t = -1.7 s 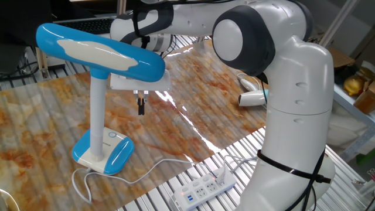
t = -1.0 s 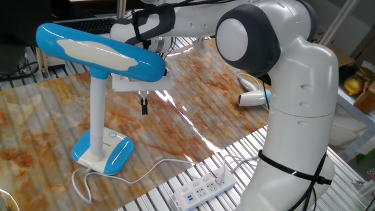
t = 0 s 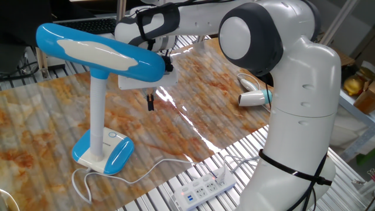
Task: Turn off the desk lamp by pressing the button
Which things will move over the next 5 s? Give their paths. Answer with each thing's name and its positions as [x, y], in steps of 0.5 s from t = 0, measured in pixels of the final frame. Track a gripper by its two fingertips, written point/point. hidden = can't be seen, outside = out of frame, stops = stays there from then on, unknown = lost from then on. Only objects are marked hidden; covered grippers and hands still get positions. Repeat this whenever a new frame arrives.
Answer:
gripper: [151, 110]/[151, 110] [153, 111]/[153, 111] [155, 111]/[155, 111] [157, 110]/[157, 110] [157, 110]/[157, 110] [156, 111]/[156, 111] [156, 111]/[156, 111] [157, 110]/[157, 110] [156, 111]/[156, 111] [156, 111]/[156, 111] [161, 107]/[161, 107]

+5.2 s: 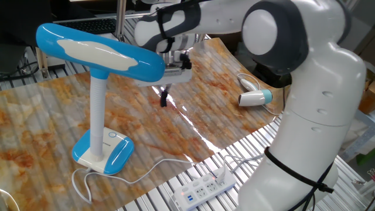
gripper: [163, 107]/[163, 107] [171, 102]/[171, 102] [175, 97]/[175, 97] [175, 96]/[175, 96] [176, 93]/[176, 93] [178, 88]/[178, 88] [181, 78]/[181, 78] [183, 65]/[183, 65] stops

